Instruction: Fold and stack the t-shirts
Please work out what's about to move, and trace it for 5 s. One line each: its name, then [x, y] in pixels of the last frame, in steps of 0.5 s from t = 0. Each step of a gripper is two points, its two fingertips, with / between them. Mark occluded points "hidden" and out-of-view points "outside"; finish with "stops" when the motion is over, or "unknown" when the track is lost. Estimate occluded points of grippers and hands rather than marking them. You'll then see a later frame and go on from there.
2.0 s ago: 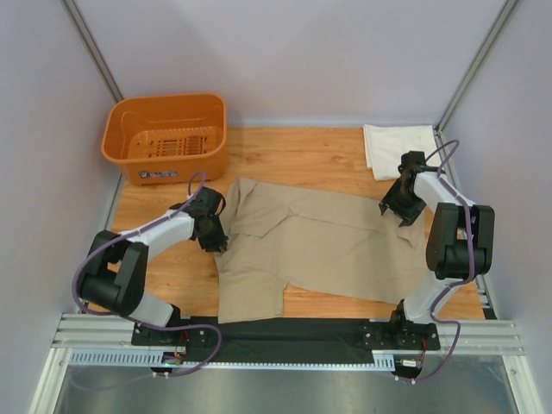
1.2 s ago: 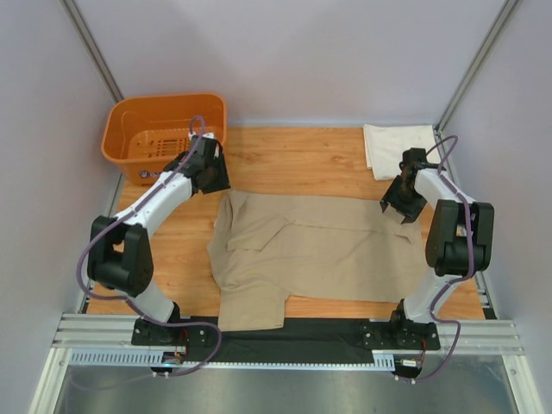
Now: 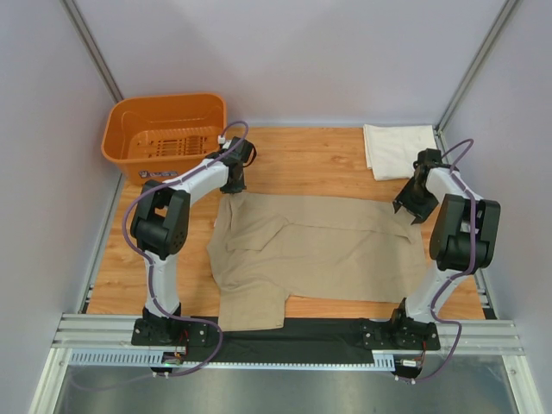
robot's left gripper: [231, 191]/[232, 191] [231, 191]/[231, 191] [227, 188]/[227, 188] [214, 189]/[214, 189] [212, 186]/[220, 185] [240, 208]/[247, 208] [239, 223]/[250, 223] [228, 234]/[244, 235] [231, 241]/[245, 240] [237, 239]/[240, 239] [242, 218]/[242, 218]
robot's right gripper: [398, 213]/[412, 223] [405, 208]/[409, 210] [407, 212]/[408, 213] [410, 212]/[411, 213] [413, 207]/[422, 213] [408, 218]/[419, 233] [400, 226]/[407, 243] [402, 227]/[406, 240] [406, 228]/[409, 239] [407, 229]/[409, 235] [416, 216]/[416, 216]

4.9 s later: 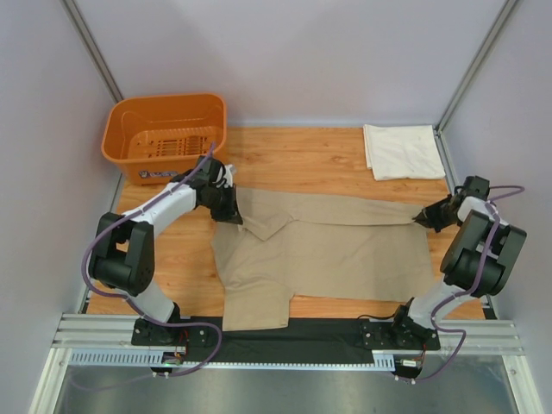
robot's left gripper: [242, 222]/[242, 222] [246, 189]/[246, 189] [244, 171]/[244, 171] [244, 173]/[244, 173] [239, 198]/[239, 198] [236, 208]/[236, 208] [234, 218]/[234, 218] [234, 224]/[234, 224] [218, 204]/[229, 202] [225, 203]/[233, 202] [230, 197]/[237, 195]
robot's right gripper: [415, 219]/[415, 219] [413, 195]/[413, 195] [414, 180]/[414, 180] [409, 188]/[409, 188] [412, 197]/[412, 197] [413, 209]/[413, 209] [412, 217]/[412, 217] [410, 225]/[411, 225] [417, 211]/[428, 225] [418, 200]/[427, 211] [417, 203]/[422, 209]

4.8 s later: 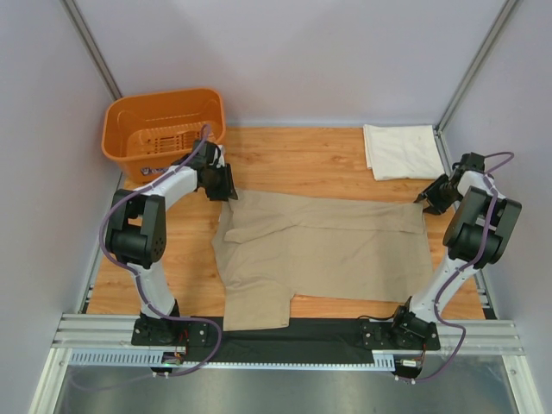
robot's left gripper: [229, 199]/[237, 197] [228, 196]/[235, 194] [227, 199]/[233, 197] [226, 204]/[236, 200] [232, 226]/[245, 223] [231, 232]/[244, 230] [230, 233]/[243, 232] [231, 233]/[243, 231] [229, 234]/[242, 232] [229, 230]/[244, 227] [227, 236]/[242, 233]
robot's right gripper: [416, 202]/[423, 210] [418, 204]/[421, 208] [424, 205]/[424, 206] [430, 204]/[441, 215] [421, 223]/[424, 227] [417, 228]/[421, 233] [421, 231]/[421, 231] [422, 235]/[422, 235] [425, 238]/[425, 238] [407, 215]/[421, 227] [289, 210]/[303, 216]

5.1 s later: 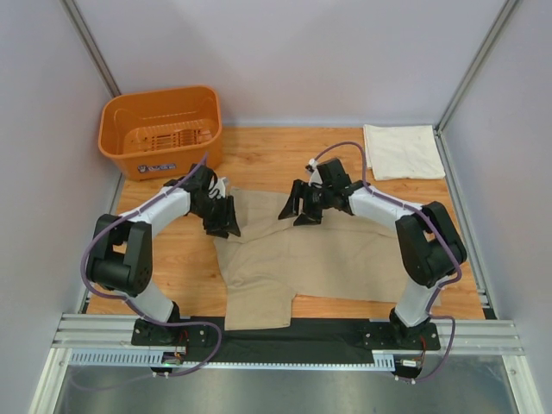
robot's left gripper: [230, 237]/[240, 234] [247, 204]/[247, 204] [253, 193]/[253, 193] [248, 191]/[254, 186] [236, 193]/[244, 190] [220, 202]/[227, 199] [211, 199]/[217, 197] [209, 201]/[216, 199] [218, 205]/[228, 201] [233, 201]/[241, 196] [240, 190]/[249, 185]
robot's right gripper: [280, 217]/[294, 223] [273, 224]/[283, 228] [269, 229]/[275, 232] [268, 218]/[271, 219] [268, 207]/[280, 209] [250, 218]/[267, 208] [265, 222]/[276, 214] [273, 217]/[285, 208] [288, 202]/[306, 193] [288, 201]/[303, 209] [279, 197]/[291, 209]

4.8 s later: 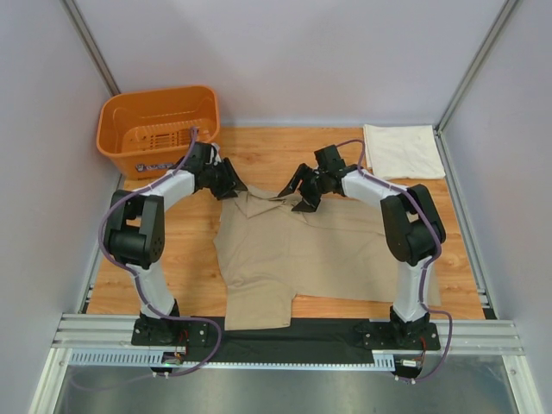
robot's left gripper: [238, 195]/[247, 189] [245, 187]/[253, 182] [244, 189]/[254, 184] [243, 190]/[251, 186] [248, 190]/[248, 190] [247, 188]/[247, 188] [239, 205]/[239, 205] [250, 187]/[250, 187] [260, 176]/[260, 176] stops
robot's right gripper: [280, 197]/[292, 209] [279, 198]/[292, 209] [284, 197]/[297, 208] [286, 201]/[299, 212] [290, 201]/[302, 212] [285, 209]/[298, 221] [284, 217]/[294, 227] [279, 223]/[281, 226] [278, 222]/[279, 223] [275, 216]/[279, 219] [275, 210]/[280, 215]

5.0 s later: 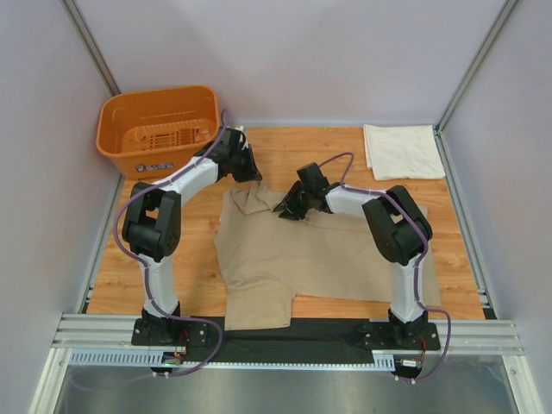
robot's left gripper: [262, 178]/[262, 178] [262, 183]/[262, 183] [261, 186]/[261, 186] [256, 191]/[256, 191] [245, 218]/[245, 218] [237, 237]/[237, 237] [229, 247]/[238, 244] [227, 195]/[236, 192] [230, 194]/[234, 193] [229, 190]/[229, 190] [221, 191]/[228, 190]
robot's right gripper: [275, 210]/[280, 215] [278, 209]/[279, 211] [279, 211]/[279, 211] [276, 213]/[276, 213] [279, 232]/[279, 232] [279, 241]/[279, 241] [282, 243]/[283, 244] [317, 210]/[328, 215] [370, 207]/[380, 215] [387, 214]/[397, 221] [402, 208]/[411, 215]

